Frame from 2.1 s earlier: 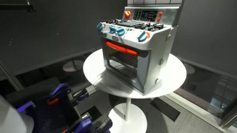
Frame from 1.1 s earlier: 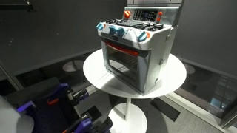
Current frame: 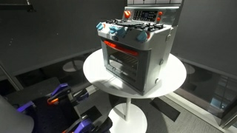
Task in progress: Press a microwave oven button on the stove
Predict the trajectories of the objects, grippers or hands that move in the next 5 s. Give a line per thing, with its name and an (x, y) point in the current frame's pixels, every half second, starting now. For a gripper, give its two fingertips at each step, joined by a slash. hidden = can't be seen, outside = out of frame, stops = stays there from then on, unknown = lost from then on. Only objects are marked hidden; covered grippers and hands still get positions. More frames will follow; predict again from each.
black robot gripper: outside (151, 2)/(168, 0) (154, 6)/(172, 2) (156, 10)/(174, 5) (156, 11)/(175, 7) (157, 12)/(175, 8) (157, 13)/(176, 9) (158, 14)/(176, 10) stops

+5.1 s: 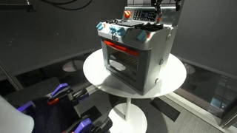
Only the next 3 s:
black robot gripper: (159, 14)/(178, 11) (156, 12)/(174, 8) (152, 6)/(170, 2) outside outside outside outside

